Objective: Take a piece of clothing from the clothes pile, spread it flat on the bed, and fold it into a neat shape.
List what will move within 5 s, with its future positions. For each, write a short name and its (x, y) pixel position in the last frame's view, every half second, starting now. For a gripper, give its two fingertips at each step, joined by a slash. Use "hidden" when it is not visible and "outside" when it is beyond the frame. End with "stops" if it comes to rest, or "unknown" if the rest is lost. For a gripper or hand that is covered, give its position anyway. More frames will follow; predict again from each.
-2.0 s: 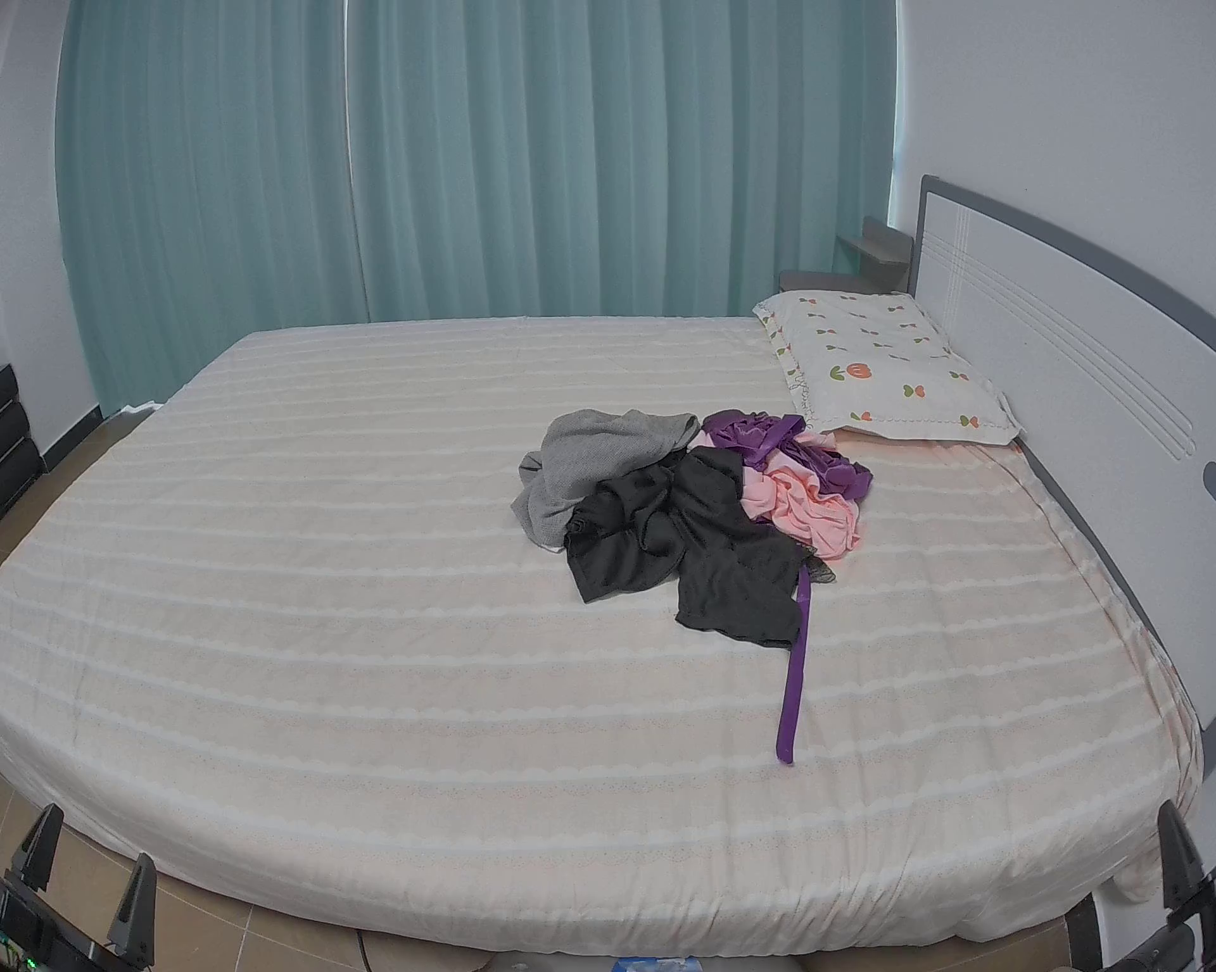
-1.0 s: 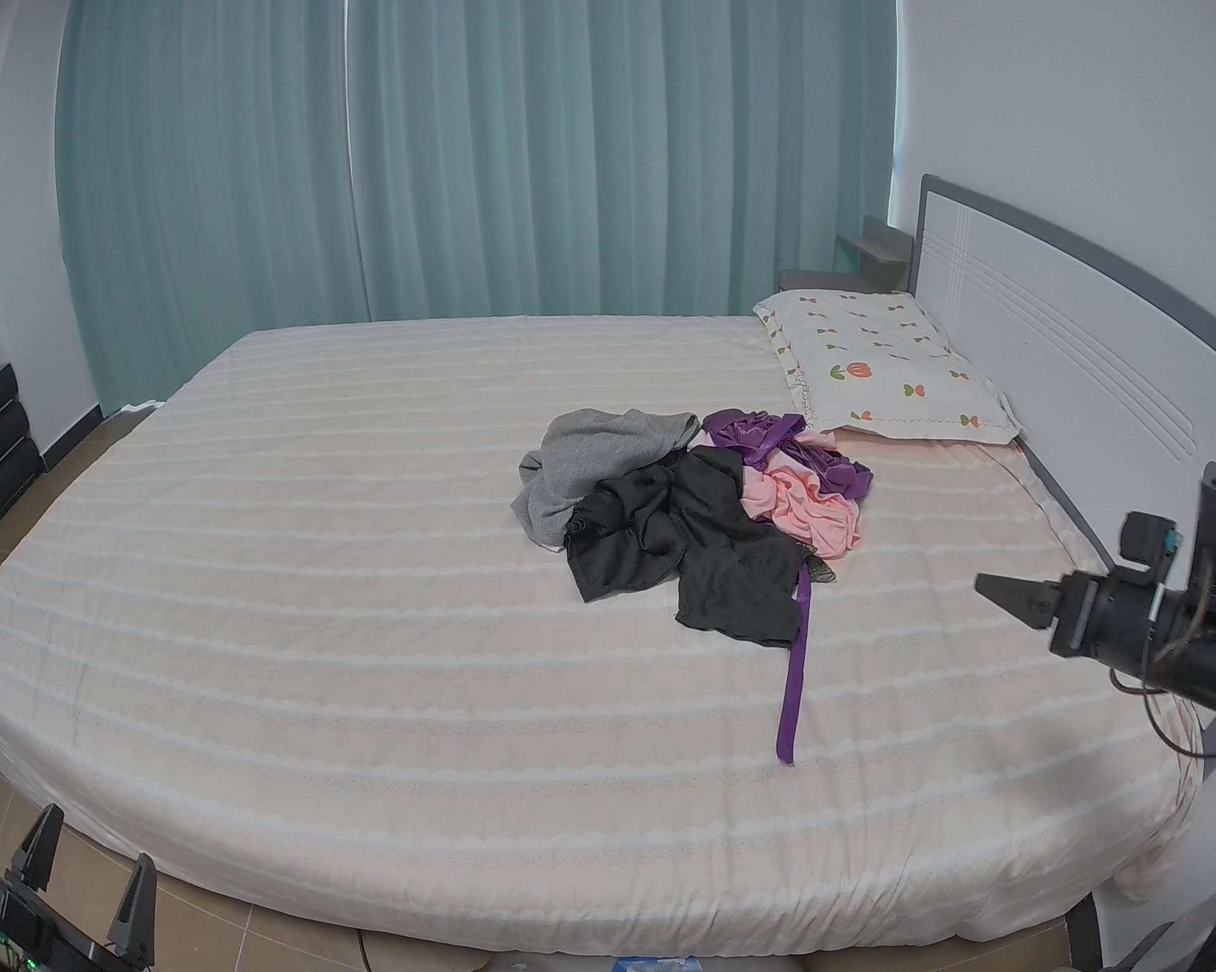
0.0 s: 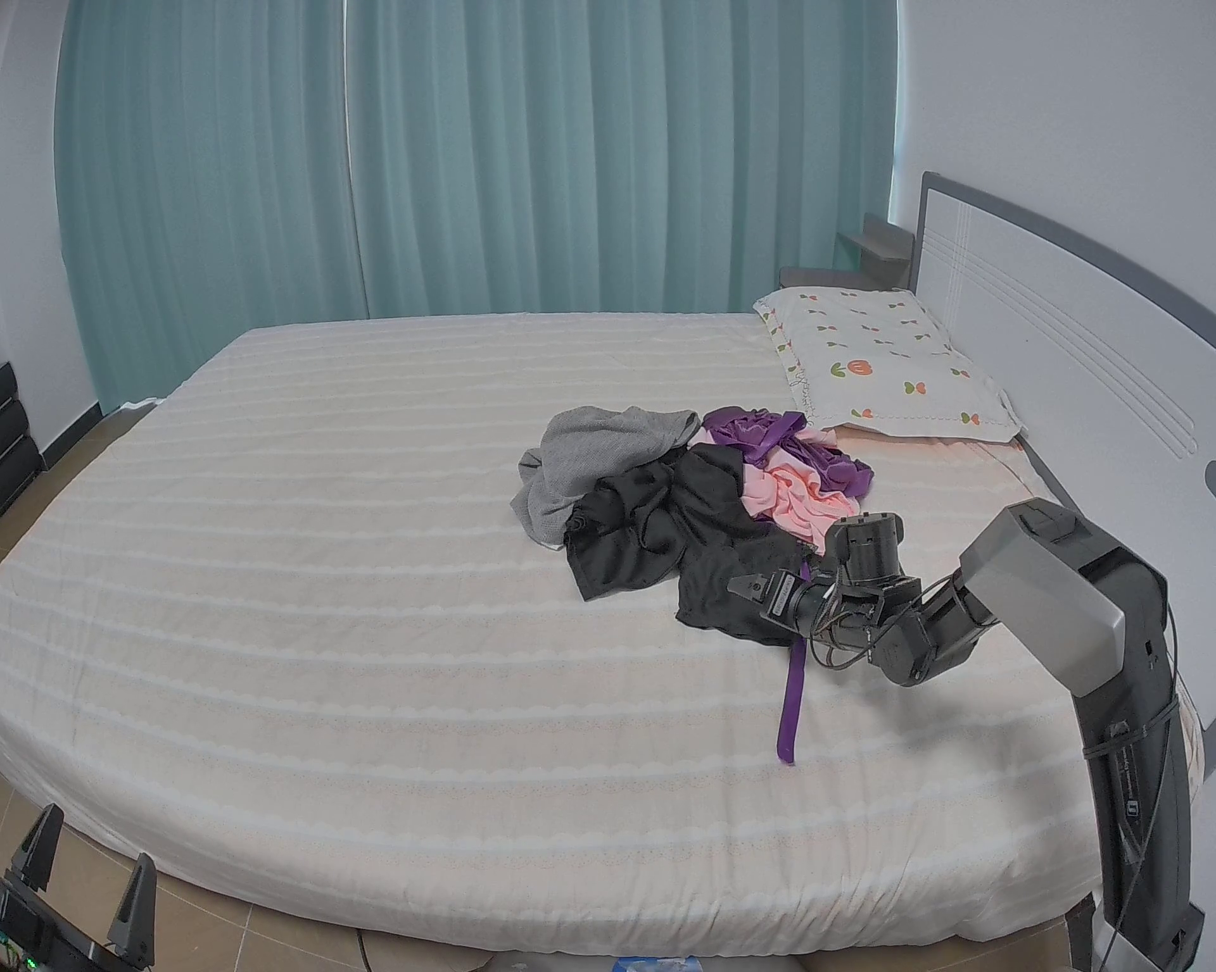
black T-shirt: (688, 541) (688, 541) (688, 541) (687, 542) (686, 543) (710, 551) (733, 558) (752, 566) (749, 577) (748, 571) (747, 566)
robot's left gripper: (61, 810)/(147, 858) (61, 810)/(147, 858) (61, 810)/(147, 858) (61, 810)/(147, 858) (61, 810)/(147, 858) (61, 810)/(147, 858) (61, 810)/(147, 858) (63, 810)/(150, 860) (40, 785)/(114, 833) (137, 758)/(217, 824) (291, 737)/(377, 778)
robot's right gripper: (736, 588)/(795, 617) (748, 591)/(808, 618) (741, 593)/(802, 618) (727, 609)/(763, 620) (747, 623)/(751, 625) (778, 621)/(782, 623) (827, 484)/(830, 488) (872, 385)/(872, 390) (864, 410)/(864, 414) (852, 392)/(852, 396) (857, 383)/(857, 387)

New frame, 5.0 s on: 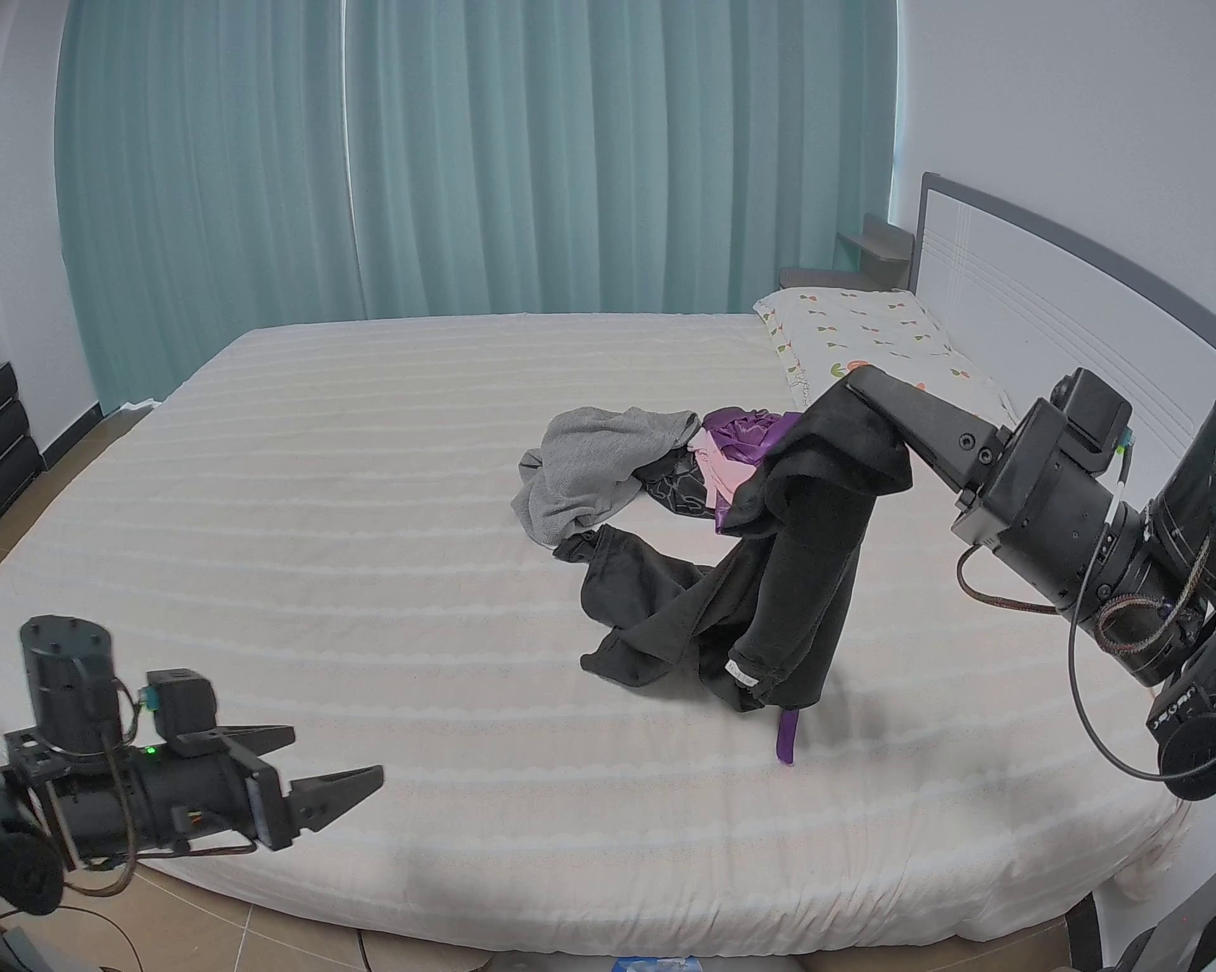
black T-shirt: (747, 566) (752, 552) (758, 532) (753, 558) (747, 585) (727, 606) (696, 622) (678, 629) (668, 631) (657, 632) (667, 627)
robot's left gripper: (291, 737)/(377, 778) (496, 715)/(597, 732) (574, 696)/(668, 706) (619, 679)/(652, 681) (603, 662)/(608, 661) (525, 533)/(531, 530) (484, 484)/(489, 479) (514, 611)/(518, 607) (511, 656)/(515, 652) (512, 655)/(516, 651) (509, 639)/(513, 635)
robot's right gripper: (857, 383)/(857, 387) (868, 356)/(868, 361) (867, 321)/(868, 326) (868, 316)/(868, 321) (876, 349)/(877, 354) (842, 337)/(844, 341) (839, 408)/(842, 412) (787, 573)/(790, 576) (789, 591)/(792, 594) stops

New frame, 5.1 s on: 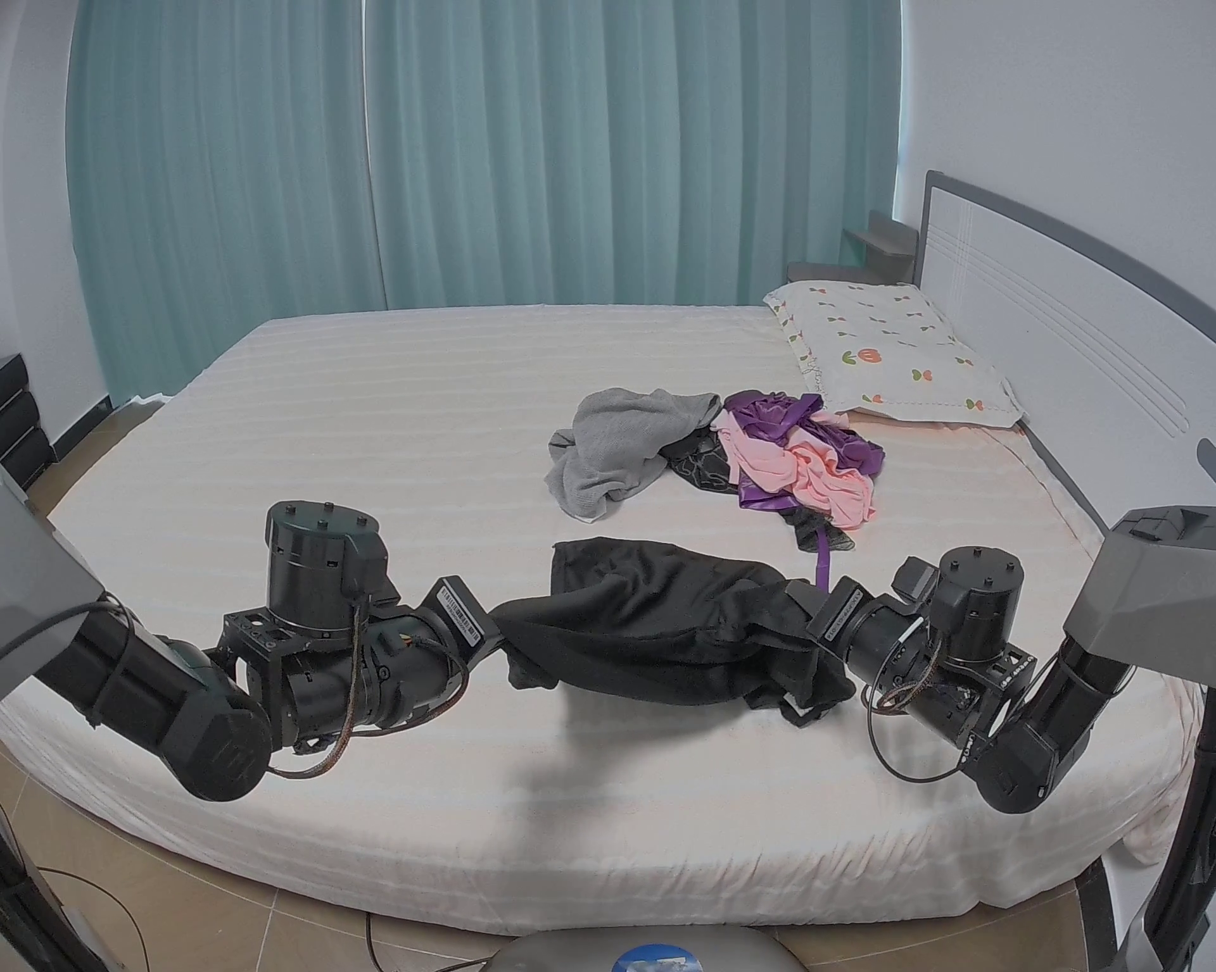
black T-shirt: (669, 626) (695, 632) (713, 641) (732, 649) (736, 646) (736, 647) (726, 645) (718, 592) (705, 536) (686, 565) (672, 630)
robot's left gripper: (508, 636)/(512, 632) (505, 627)/(509, 623) (503, 625)/(507, 621) (501, 621)/(505, 616) (499, 616)/(503, 612) (485, 606)/(489, 601) (457, 626)/(461, 621) (387, 579)/(391, 573) (364, 375)/(367, 367) (436, 369)/(439, 363) (479, 457)/(482, 452)
robot's right gripper: (793, 592)/(796, 595) (794, 573)/(798, 576) (798, 564)/(801, 567) (800, 560)/(804, 563) (803, 556)/(806, 559) (814, 539)/(817, 542) (869, 549)/(872, 552) (1008, 445)/(1010, 450) (1074, 196)/(1076, 203) (952, 262)/(955, 267) (887, 389)/(890, 392)

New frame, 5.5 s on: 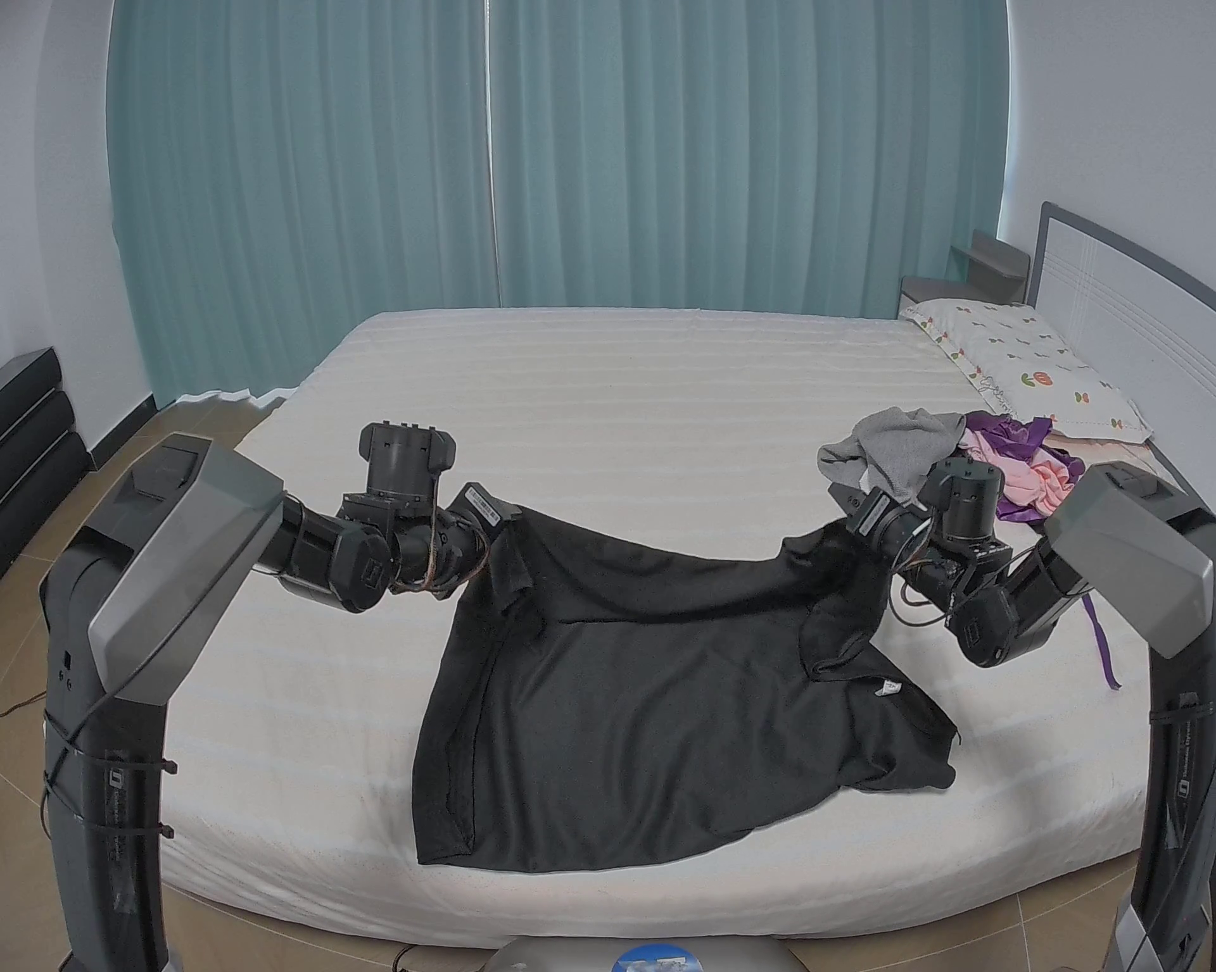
black T-shirt: (659, 695) (661, 710) (661, 710) (661, 710) (664, 707) (681, 694) (684, 694) (684, 695) (681, 677) (679, 661) (661, 663)
robot's left gripper: (482, 557)/(515, 516) (441, 618)/(492, 557) (424, 646)/(464, 575) (430, 664)/(461, 586) (427, 668)/(459, 590) (429, 670)/(461, 593) (429, 670)/(462, 592) (431, 674)/(464, 597) (440, 682)/(475, 605) stops
robot's right gripper: (836, 493)/(878, 528) (861, 519)/(910, 560) (872, 534)/(915, 580) (851, 575)/(894, 618) (861, 566)/(864, 569) (868, 475)/(874, 481) (853, 507)/(897, 548) (872, 562)/(915, 606) (899, 589)/(926, 646) (909, 590)/(934, 647) (908, 593)/(933, 651)

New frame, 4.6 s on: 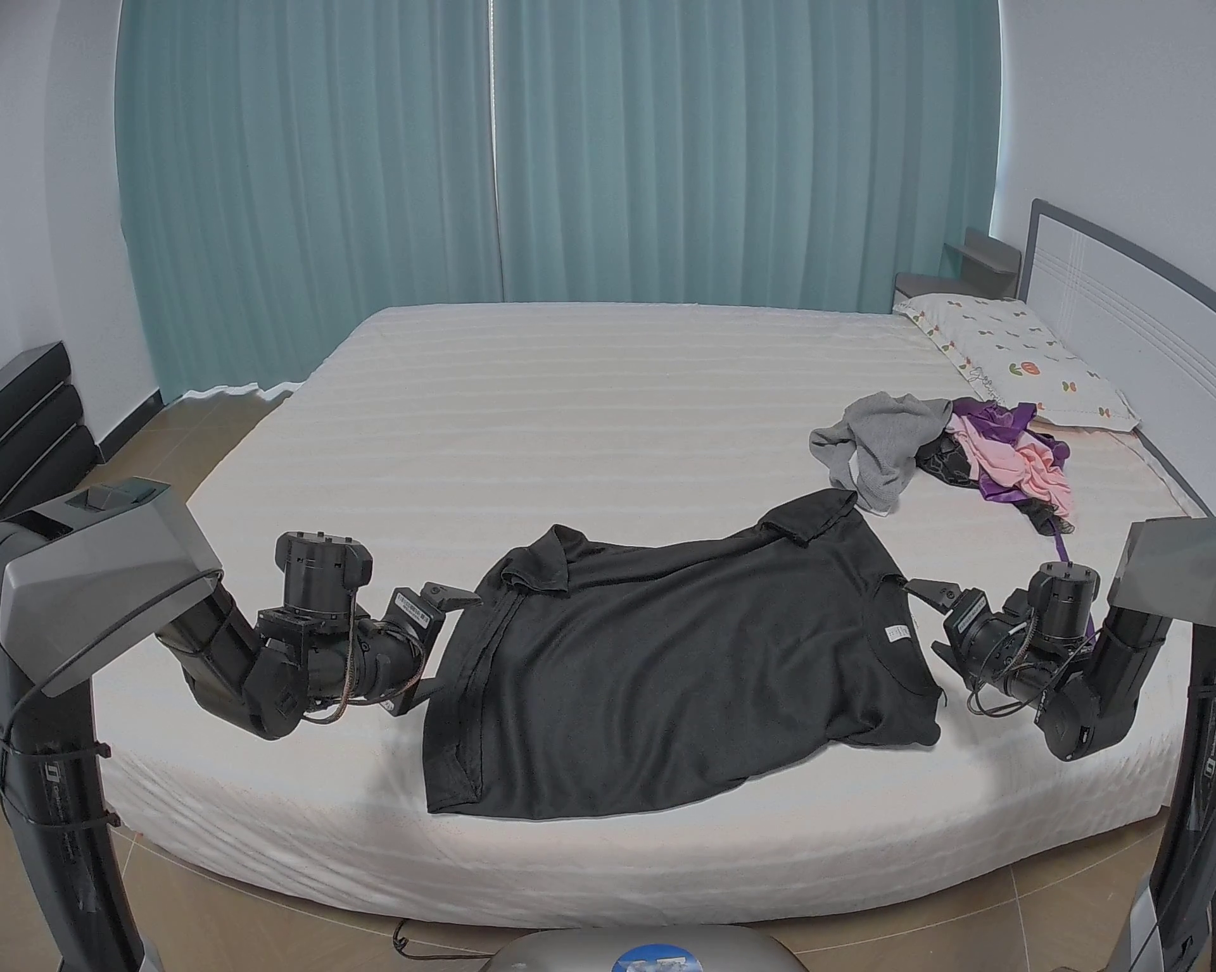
black T-shirt: (678, 659) (656, 664) (634, 668) (624, 670) (622, 671) (619, 672) (619, 672) (619, 672) (617, 673) stops
robot's left gripper: (443, 681)/(476, 604) (442, 682)/(478, 604) (437, 713)/(495, 652) (413, 725)/(476, 673) (339, 711)/(405, 668) (290, 702)/(357, 662) (356, 724)/(425, 679) (409, 750)/(482, 706) (348, 764)/(422, 729) (286, 745)/(360, 714) (306, 691)/(368, 640)

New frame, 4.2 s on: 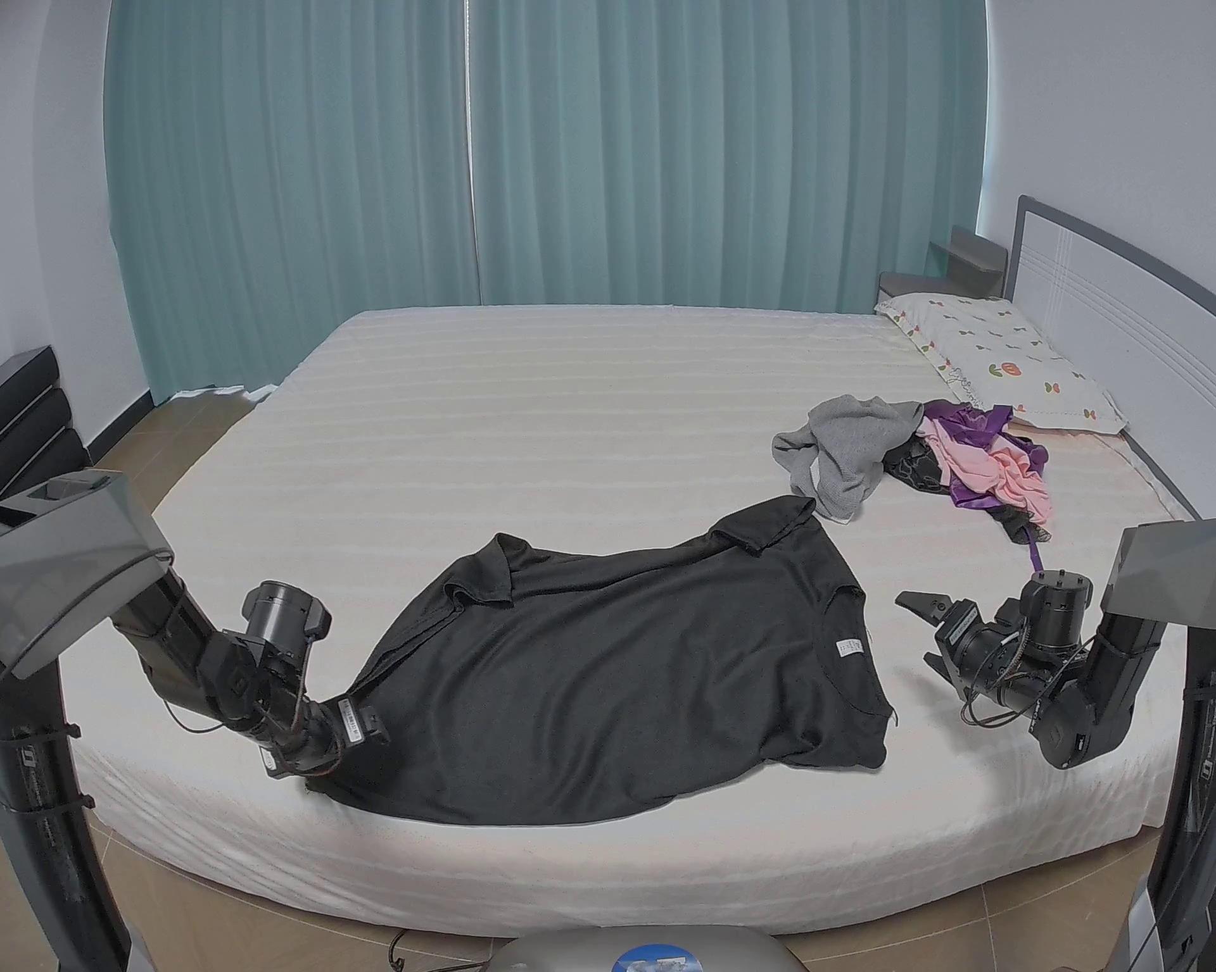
black T-shirt: (616, 674) (616, 679) (617, 685) (619, 701) (619, 710) (619, 710) (619, 710) (617, 708) (616, 706) stops
robot's left gripper: (308, 768)/(384, 740) (292, 722)/(362, 682) (310, 691)/(372, 638) (316, 691)/(376, 636) (376, 653)/(434, 592) (506, 650)/(569, 598) (487, 627)/(545, 577) (394, 558)/(438, 501) (391, 573)/(433, 515) (404, 599)/(448, 545) (418, 556)/(420, 553)
robot's right gripper: (900, 603)/(927, 659) (900, 603)/(927, 659) (900, 603)/(927, 660) (900, 603)/(927, 660) (898, 605)/(925, 662) (888, 618)/(916, 673) (884, 625)/(913, 680) stops

